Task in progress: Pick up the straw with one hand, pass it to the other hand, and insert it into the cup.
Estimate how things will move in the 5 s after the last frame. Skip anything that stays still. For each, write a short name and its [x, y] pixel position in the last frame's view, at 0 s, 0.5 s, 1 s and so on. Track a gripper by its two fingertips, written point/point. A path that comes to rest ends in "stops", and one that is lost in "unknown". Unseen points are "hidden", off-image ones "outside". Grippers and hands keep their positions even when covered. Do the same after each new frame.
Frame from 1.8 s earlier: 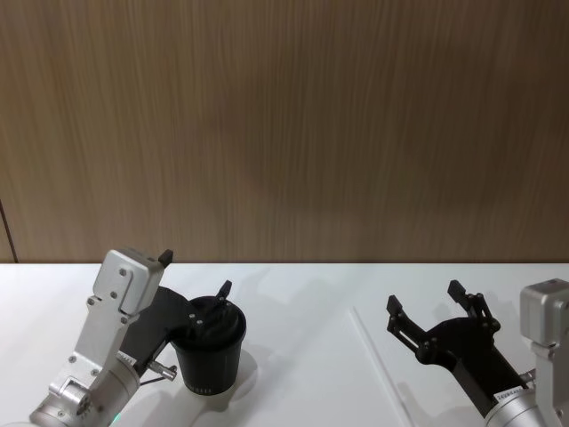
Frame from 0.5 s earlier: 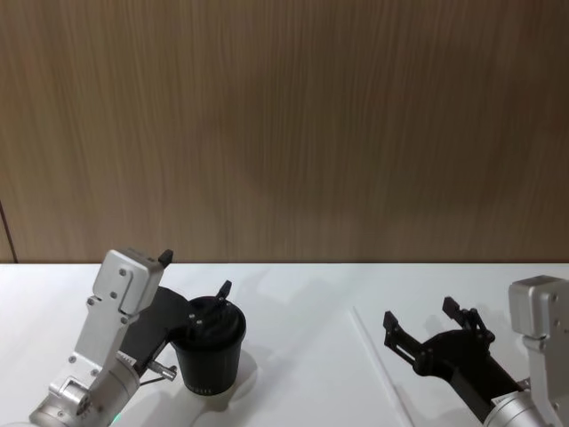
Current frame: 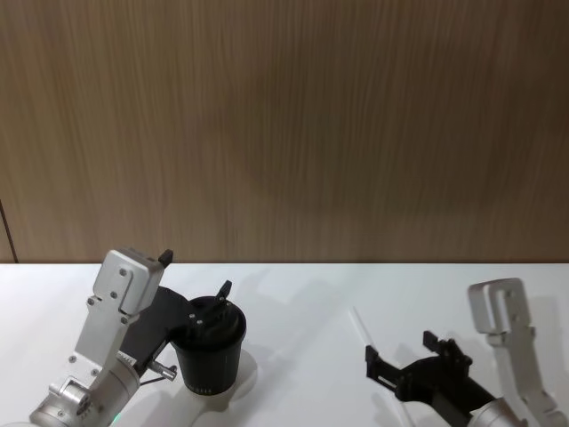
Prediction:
right gripper: [370, 350]/[428, 335] [354, 379]/[412, 364] [362, 379]/[421, 366] [366, 386]/[426, 373] [371, 392]/[431, 378] [375, 396]/[435, 382] [380, 399]/[432, 387] [388, 399]/[422, 391] [394, 400]/[409, 395] [393, 400]/[402, 397] [396, 389]/[403, 388]

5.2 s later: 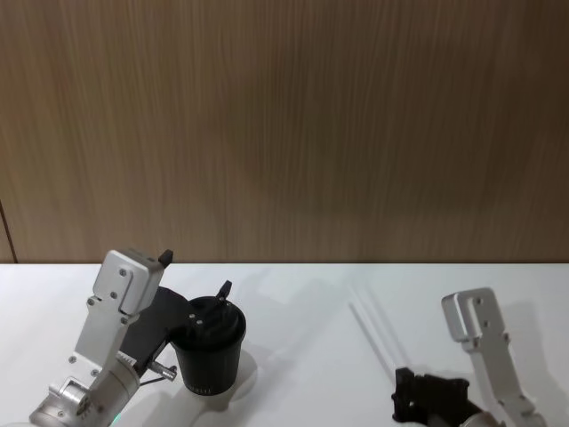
white straw: [382, 341] [388, 281] [362, 246] [314, 226] [273, 208] [257, 201] [240, 194] [230, 190] stops
left gripper: [168, 254]/[228, 284] [168, 254]/[228, 284] [168, 254]/[228, 284] [168, 254]/[228, 284] [167, 252]/[226, 282] [159, 243]/[219, 271] [152, 234]/[212, 260] [146, 224]/[203, 249] [148, 211]/[199, 237] [160, 196]/[204, 222] [180, 186]/[218, 209]
right gripper: [399, 373]/[406, 372] [406, 322]/[413, 320] [385, 295]/[392, 293] [345, 283]/[352, 279] [311, 272]/[317, 266] [296, 266]/[302, 260] [281, 260]/[287, 254] [272, 256]/[278, 250] stops

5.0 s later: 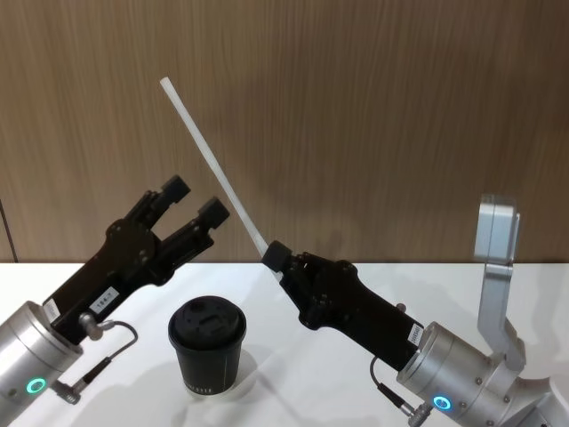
white straw: [229, 189] [229, 189] [229, 189] [226, 189] [222, 188] [219, 188] [216, 189] [214, 190] [198, 197] [175, 207] [171, 210]
left gripper: [180, 186]/[218, 209] [199, 179]/[231, 195] [205, 165]/[236, 176] [211, 163]/[232, 172] [216, 161]/[228, 168] [219, 161]/[225, 166] [216, 163]/[222, 167] [214, 164]/[219, 169] [201, 177]/[206, 182] [179, 188]/[184, 193] [176, 192]/[181, 197]
right gripper: [271, 255]/[277, 249] [271, 255]/[277, 249] [271, 255]/[277, 249] [271, 255]/[277, 249] [271, 255]/[277, 249] [268, 256]/[278, 247] [260, 259]/[279, 243] [251, 261]/[280, 238] [248, 264]/[283, 237] stops

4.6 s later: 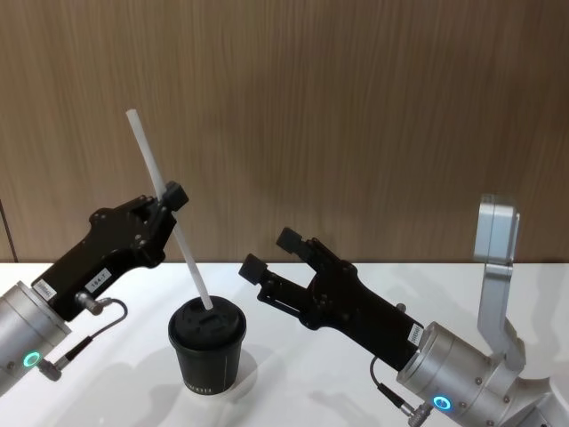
white straw: [170, 209] [171, 210] [174, 212] [181, 216] [187, 220] [189, 224] [189, 228] [190, 245] [190, 289] [188, 294] [188, 294]
left gripper: [174, 190]/[180, 195] [177, 193]/[182, 197] [180, 196]/[184, 200] [187, 200]/[191, 204] [193, 204]/[197, 208] [195, 208]/[199, 212] [196, 212]/[200, 216] [195, 220]/[201, 225] [188, 228]/[205, 237] [173, 223]/[209, 239] [148, 218]/[197, 237]

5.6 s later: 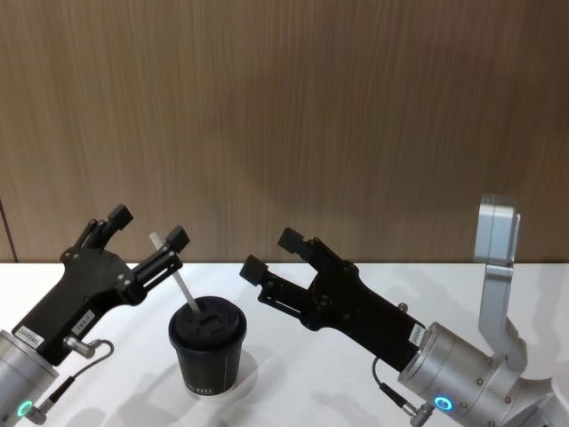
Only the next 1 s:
left gripper: [125, 213]/[180, 235] [146, 226]/[201, 252] [169, 241]/[223, 268]
right gripper: [249, 267]/[285, 237] [272, 279]/[313, 244] [302, 285]/[347, 249]

